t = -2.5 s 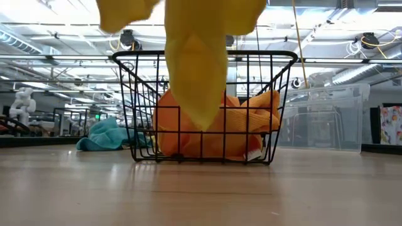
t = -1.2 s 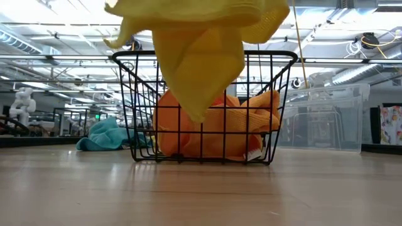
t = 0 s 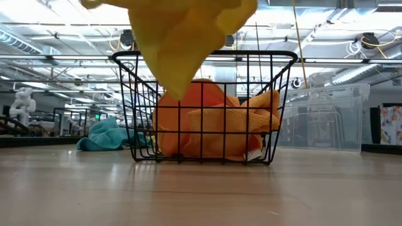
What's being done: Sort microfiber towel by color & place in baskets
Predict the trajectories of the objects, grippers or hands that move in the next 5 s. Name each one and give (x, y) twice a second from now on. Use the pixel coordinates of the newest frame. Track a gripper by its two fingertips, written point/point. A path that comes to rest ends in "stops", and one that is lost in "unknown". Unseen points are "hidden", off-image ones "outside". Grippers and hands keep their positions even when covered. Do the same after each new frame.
yellow microfiber towel: (180, 19) (170, 17) (170, 13) (185, 5) (211, 0) (223, 0) (220, 0) (213, 2) (215, 7) (234, 14) (261, 21)

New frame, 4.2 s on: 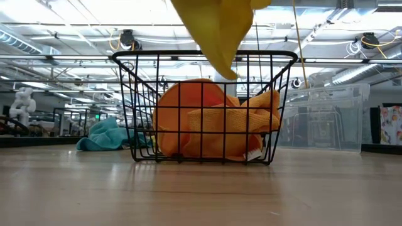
yellow microfiber towel: (218, 9) (245, 16) (272, 24) (285, 41) (291, 75) (296, 104) (299, 114) (301, 118) (301, 120) (301, 125) (301, 129)
robot's left gripper: outside outside (133, 4)/(133, 11) outside (185, 1)/(183, 2) (190, 6)/(187, 6) (187, 14)/(183, 14) (187, 14)/(183, 15) (186, 14)/(183, 15) (186, 14)/(183, 15) (195, 18)/(194, 19)
robot's right gripper: outside outside outside (296, 17)/(296, 17) (290, 56)/(290, 56) (290, 83)/(290, 83) (294, 98)/(295, 98) (293, 99)/(297, 99) (293, 99)/(298, 100) (293, 99)/(297, 99) (295, 59)/(297, 61)

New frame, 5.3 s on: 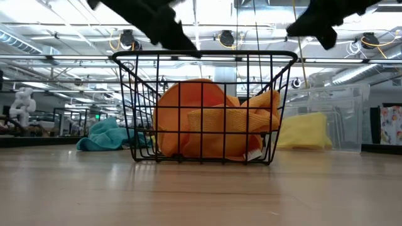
yellow microfiber towel with tag: (181, 135) (181, 135) (181, 135) (181, 135) (181, 135) (181, 135) (181, 122) (181, 100) (184, 80) (188, 59) (192, 38)
black wire basket: (204, 105) (204, 105) (204, 105) (206, 104) (206, 103) (207, 103) (210, 103) (215, 102) stops
orange microfiber towels: (212, 122) (212, 122) (212, 122) (213, 122) (213, 122) (214, 122) (216, 122) (221, 121) stops
robot's left gripper: (198, 56)/(199, 56) (185, 80)/(189, 79) (181, 106)/(183, 103) (185, 120)/(189, 119) (181, 127)/(185, 127) (182, 134)/(182, 134) (186, 114)/(187, 114) (187, 64)/(187, 64) outside outside outside
robot's right gripper: (287, 30)/(287, 34) (273, 41)/(274, 44) (267, 29)/(267, 34) (266, 28)/(267, 32) (265, 25)/(266, 30) (265, 25)/(266, 30) (265, 25)/(266, 30) (251, 27)/(252, 31) (228, 41)/(231, 44) (215, 33)/(223, 39) outside/(211, 5)

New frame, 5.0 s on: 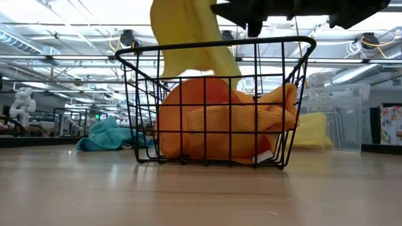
yellow microfiber towel with tag: (192, 38) (199, 35) (207, 30) (217, 26) (224, 37) (231, 47) (227, 39) (241, 32) (255, 33) (241, 37) (207, 41)
robot's right gripper: outside/(211, 5) outside outside outside/(241, 19) outside outside outside outside outside outside outside

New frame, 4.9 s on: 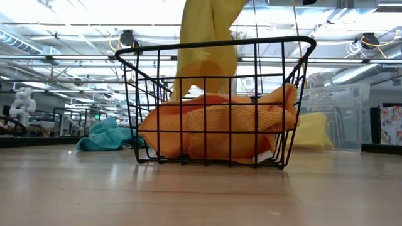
yellow microfiber towel with tag: (207, 41) (205, 43) (203, 46) (192, 42) (183, 40) (188, 43) (200, 46) (207, 37) (210, 24) (213, 26) (226, 26)
robot's left gripper: outside outside outside outside outside outside outside (192, 0)/outside (209, 6)/(201, 6) (215, 3)/(214, 3) (209, 17)/(209, 17)
robot's right gripper: outside outside outside outside/(220, 1) outside/(213, 2) (207, 2)/(212, 14) (213, 12)/(213, 12) outside outside outside outside

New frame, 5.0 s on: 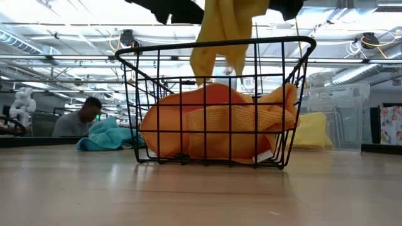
yellow microfiber towel with tag: (226, 26) (220, 22) (217, 19) (227, 12) (239, 7) (254, 5) (272, 8) (295, 30) (312, 55) (320, 83) (325, 99)
robot's left gripper: (209, 17)/(209, 17) outside outside outside outside (204, 5)/(201, 5) (203, 3)/outside (203, 3)/outside (203, 4)/outside (202, 7)/(191, 2) (196, 16)/(183, 10)
robot's right gripper: outside (227, 10)/(236, 21) outside/(233, 11) outside outside outside outside (295, 3)/(295, 3) (304, 52)/(305, 52) (317, 83)/(318, 83) (313, 102)/(315, 101)

